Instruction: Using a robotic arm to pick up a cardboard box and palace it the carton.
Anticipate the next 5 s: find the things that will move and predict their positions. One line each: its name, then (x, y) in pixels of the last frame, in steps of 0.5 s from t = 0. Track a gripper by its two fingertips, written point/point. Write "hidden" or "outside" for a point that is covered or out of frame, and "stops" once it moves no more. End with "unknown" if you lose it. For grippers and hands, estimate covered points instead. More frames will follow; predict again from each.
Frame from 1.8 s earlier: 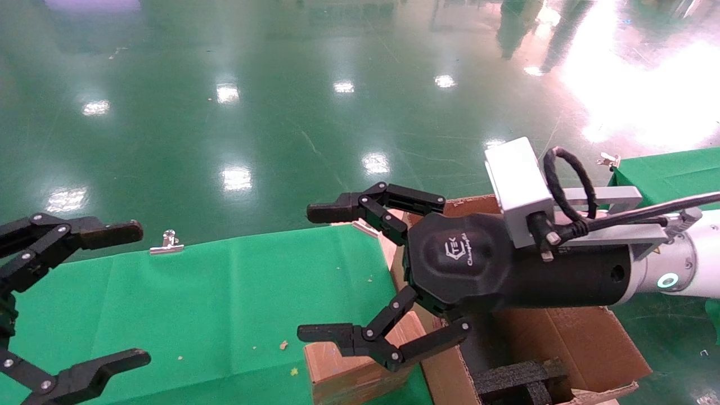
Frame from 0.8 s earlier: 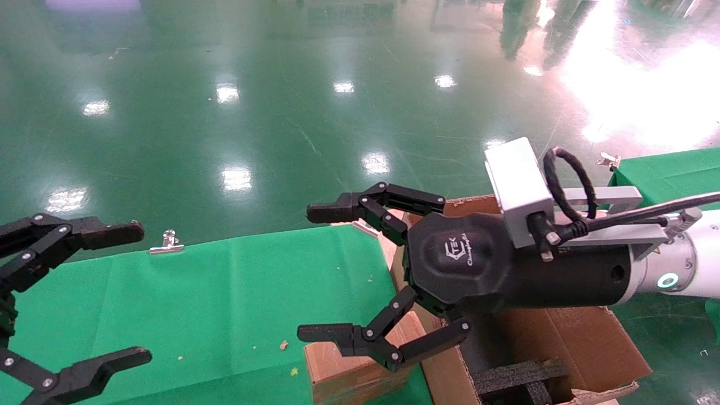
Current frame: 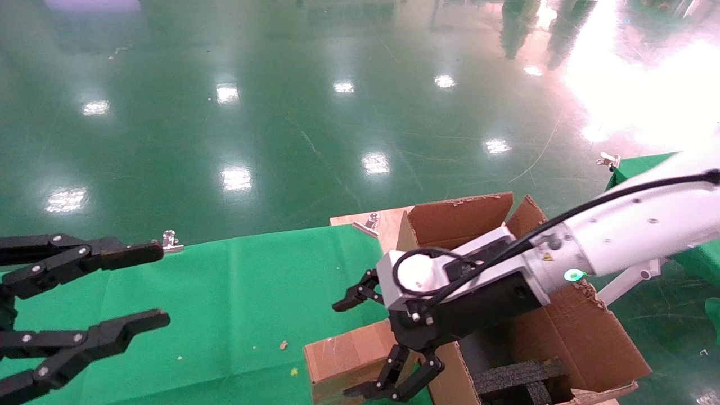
small brown cardboard box: (364, 361) (364, 361) (364, 361) (364, 361) (364, 361) (366, 363) (358, 341) (361, 253) (454, 218) (530, 251) (558, 276)
robot's left gripper: (73, 344)/(69, 266) (84, 314)/(82, 287) (84, 303)/(84, 297) (84, 306)/(84, 294) (81, 325)/(78, 278) (68, 353)/(64, 261) (57, 369)/(53, 253) stops
robot's right gripper: (342, 385)/(332, 315) (364, 382)/(345, 325) (380, 377)/(356, 327) (385, 375)/(359, 327) (379, 373)/(358, 332) (372, 365)/(361, 343) (363, 341)/(357, 328) (368, 244)/(364, 232) (459, 203)/(455, 190) (544, 237)/(542, 225) (568, 263)/(569, 253)

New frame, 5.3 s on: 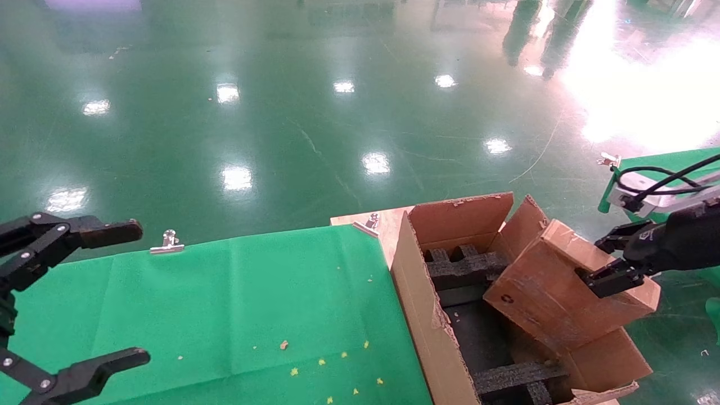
small brown cardboard box: (569, 288) (564, 282) (564, 284) (564, 286) (557, 289) (549, 294) (539, 299) (534, 309) (532, 315) (530, 318) (518, 325)
robot's right gripper: (572, 264)/(575, 256) (568, 259)/(573, 253) (566, 261)/(573, 258) (570, 256)/(578, 254) (566, 261)/(573, 259) (555, 271)/(563, 270) (541, 277)/(548, 275) (532, 292)/(539, 290) (532, 302)/(539, 300) (530, 302)/(539, 300) (525, 297)/(544, 292)

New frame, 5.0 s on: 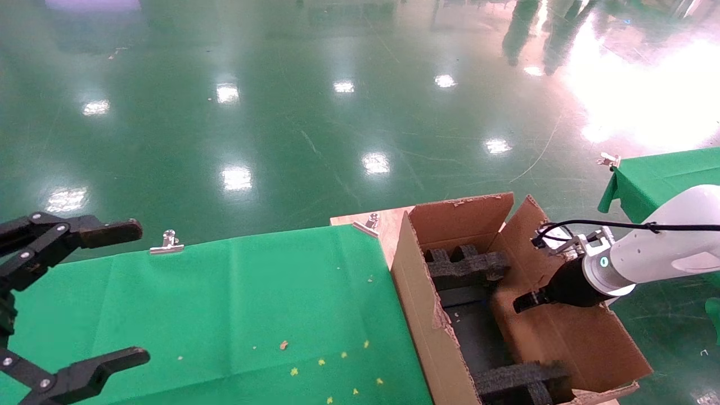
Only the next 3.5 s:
robot's right gripper: (525, 297)/(544, 292) (506, 246)/(537, 237) (447, 184)/(481, 170) (420, 180)/(453, 163) (369, 208)/(398, 181) (321, 242)/(345, 201) (292, 280)/(307, 217) (298, 319)/(303, 228)

